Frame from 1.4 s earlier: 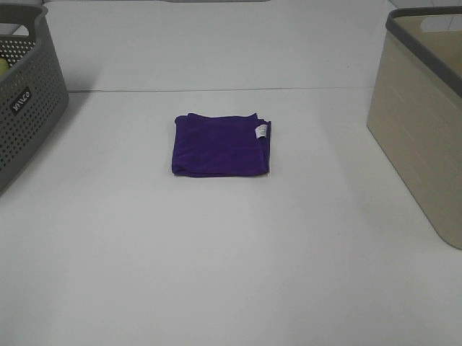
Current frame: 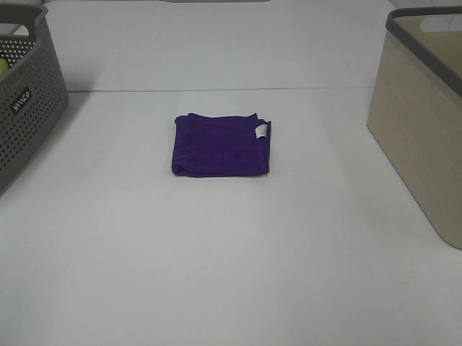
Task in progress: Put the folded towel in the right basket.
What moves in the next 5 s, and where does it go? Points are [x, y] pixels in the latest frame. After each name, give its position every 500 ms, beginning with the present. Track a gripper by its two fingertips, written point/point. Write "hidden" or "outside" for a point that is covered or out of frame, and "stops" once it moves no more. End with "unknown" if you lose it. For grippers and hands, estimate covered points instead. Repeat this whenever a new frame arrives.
black robot gripper: outside outside outside outside outside outside outside [380, 10]/[453, 36] [279, 84]/[338, 100] [263, 108]/[315, 126] [246, 129]/[292, 147]

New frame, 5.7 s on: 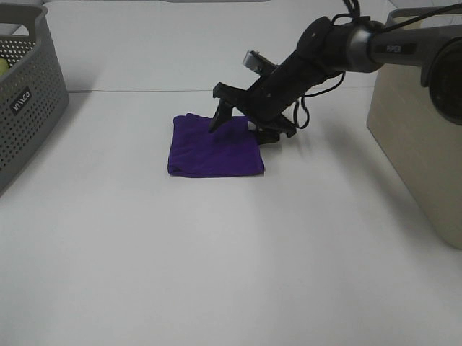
folded purple towel: [216, 146] [200, 122] [219, 78] [287, 33] [411, 14] [456, 41] [457, 60] hidden hidden hidden hidden
black robot gripper: [211, 131]/[252, 144] [211, 111]/[221, 112] [223, 57]/[228, 57] [230, 20]/[233, 20] outside outside outside [450, 32]/[461, 54] outside outside outside

